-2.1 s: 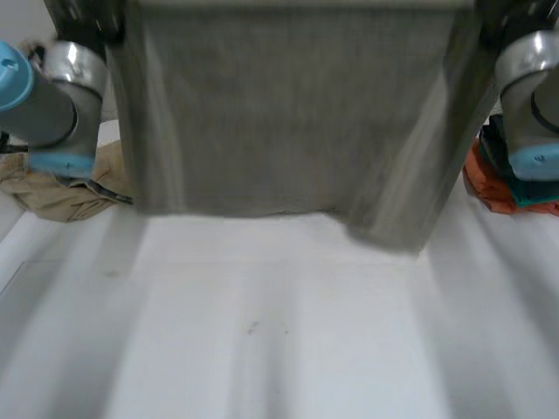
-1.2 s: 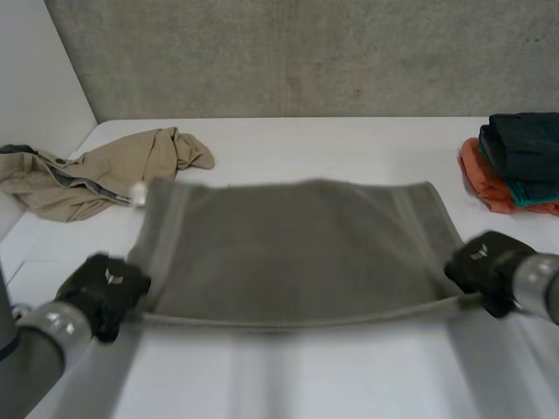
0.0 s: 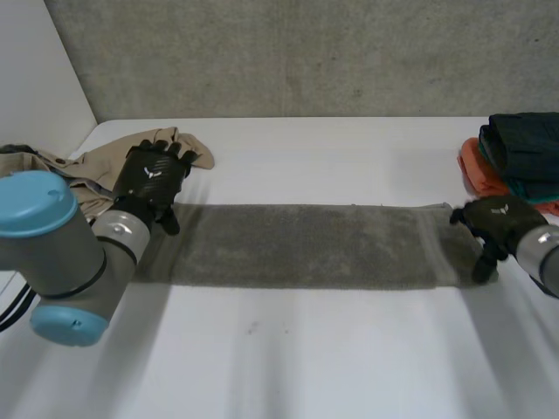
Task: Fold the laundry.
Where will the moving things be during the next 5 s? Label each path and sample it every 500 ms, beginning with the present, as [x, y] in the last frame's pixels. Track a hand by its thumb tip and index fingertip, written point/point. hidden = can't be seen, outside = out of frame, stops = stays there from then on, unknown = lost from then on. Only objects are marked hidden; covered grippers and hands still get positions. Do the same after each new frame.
grey towel: [310, 246] [310, 246] [310, 246] [343, 251] [321, 255] [286, 258] [286, 258] [285, 256] [285, 255] [283, 260] [281, 268]
left robot hand: [175, 232]/[195, 155] [172, 236]/[190, 156] [178, 234]/[191, 150] [180, 235]/[194, 150] [175, 228]/[189, 142] [169, 220]/[182, 132] [266, 274]/[297, 191] [183, 244]/[191, 171] [182, 237]/[194, 150] [196, 239]/[212, 148] [221, 248]/[239, 160]
right robot hand: [478, 278]/[452, 219] [522, 264]/[502, 220] [488, 280]/[468, 224] [537, 266]/[521, 237] [427, 274]/[394, 231] [278, 286]/[222, 220] [373, 310]/[340, 235] [371, 290]/[349, 249] [278, 282]/[262, 257] [264, 281]/[244, 247] [304, 283]/[272, 226]

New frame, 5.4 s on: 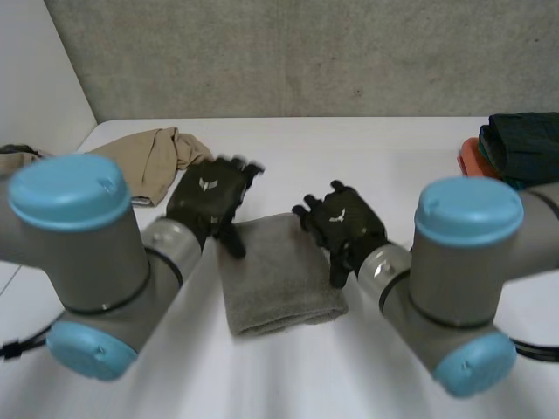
grey towel: [279, 274] [274, 265] [269, 255] [289, 207] [488, 80] [538, 118] [538, 134] stops
khaki shorts: [105, 174] [105, 174] [105, 174] [105, 174] [105, 174] [105, 174] [105, 174] [105, 174] [107, 172] [156, 167] [252, 201]
left robot hand: [240, 255]/[261, 169] [260, 247]/[295, 157] [280, 238]/[328, 145] [280, 215]/[334, 123] [276, 193]/[332, 95] [291, 207]/[351, 108] [231, 162]/[266, 67] [111, 127]/[112, 54] [100, 185]/[109, 139] [166, 131]/[171, 105] [279, 124]/[301, 76]
right robot hand: [336, 285]/[295, 209] [314, 279]/[283, 222] [293, 274]/[271, 235] [304, 217]/[287, 181] [492, 110]/[482, 81] outside outside [458, 168]/[433, 78] [418, 270]/[381, 196] [426, 267]/[396, 192] [442, 254]/[425, 176]

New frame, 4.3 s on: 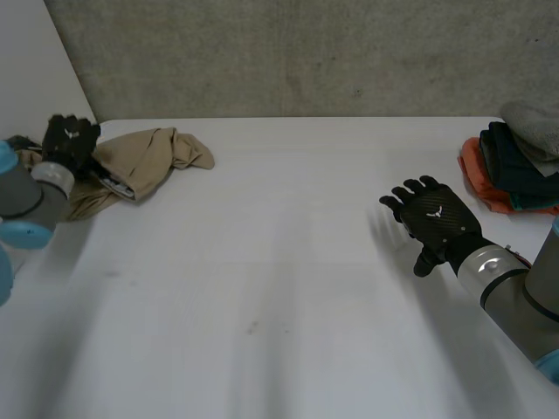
khaki shorts: [109, 170] [227, 161] [290, 260] [302, 246] [313, 232] [318, 228] [318, 227] [313, 190] [304, 130] [295, 71] [299, 113]
left robot hand: [100, 175]/[98, 144] [266, 65]/[281, 45] [299, 212]/[331, 121] [249, 244]/[283, 162] [200, 275]/[235, 203] [197, 289]/[221, 240] [212, 275]/[225, 250] [173, 177]/[183, 157] [145, 93]/[155, 75] [145, 50]/[157, 38] [173, 81]/[185, 68]
right robot hand: [418, 273]/[382, 200] [437, 257]/[417, 180] [449, 251]/[437, 170] [436, 225]/[419, 138] [423, 200]/[400, 105] [447, 220]/[418, 135] [437, 259]/[415, 216] [462, 179]/[448, 157] [472, 90]/[459, 72] [439, 46]/[427, 34] [430, 90]/[418, 76]

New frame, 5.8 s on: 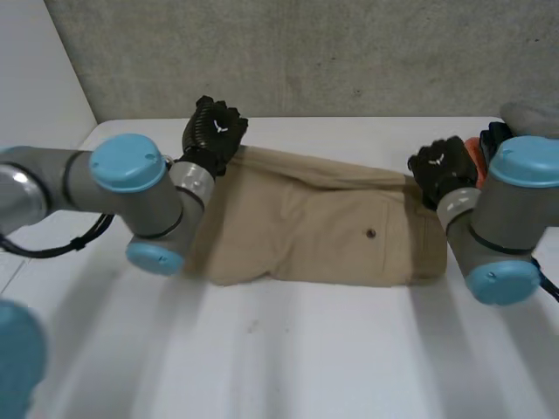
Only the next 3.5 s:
khaki shorts: [311, 222] [316, 232] [320, 242] [308, 247] [291, 251] [285, 253] [285, 253] [279, 227]
left robot hand: [229, 159]/[240, 144] [236, 180]/[251, 133] [244, 201]/[261, 121] [250, 229]/[267, 148] [256, 259]/[272, 184] [248, 242]/[271, 166] [297, 212]/[355, 128] [295, 210]/[352, 126]
right robot hand: [425, 196]/[413, 175] [426, 202]/[414, 178] [428, 208]/[414, 181] [390, 228]/[373, 185] [342, 252]/[322, 189] [348, 245]/[318, 174] [318, 317]/[278, 244] [306, 246]/[288, 204]

